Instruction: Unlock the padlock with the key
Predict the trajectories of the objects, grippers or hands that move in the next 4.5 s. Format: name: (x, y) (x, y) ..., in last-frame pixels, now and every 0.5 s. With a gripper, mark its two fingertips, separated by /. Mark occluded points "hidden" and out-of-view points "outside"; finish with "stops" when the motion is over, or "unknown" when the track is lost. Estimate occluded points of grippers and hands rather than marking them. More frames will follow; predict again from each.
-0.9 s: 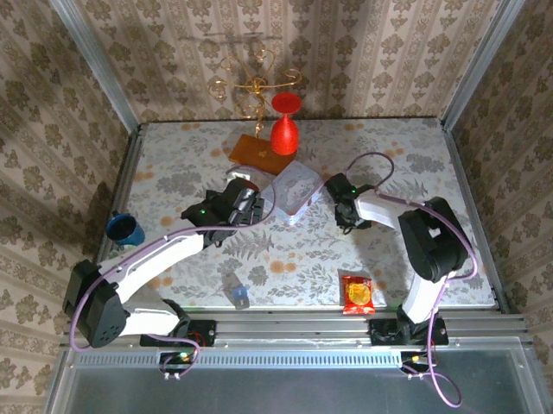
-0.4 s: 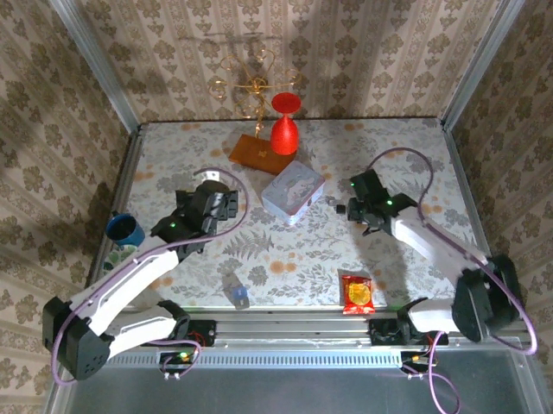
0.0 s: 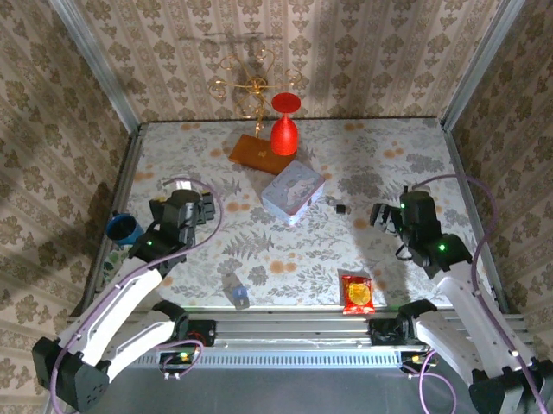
robot's left gripper: (165, 198)/(201, 194) (147, 210)/(179, 199) (159, 202)/(190, 198) (166, 198)/(196, 198) (170, 194)/(199, 196) stops
robot's right gripper: (380, 209)/(412, 217) (389, 215)/(423, 224) (395, 210)/(429, 219) (394, 209)/(427, 217) (388, 208)/(420, 215) (378, 198)/(409, 203) (370, 194)/(400, 194) (374, 189)/(403, 191) (367, 189)/(395, 188) (366, 189)/(395, 188)

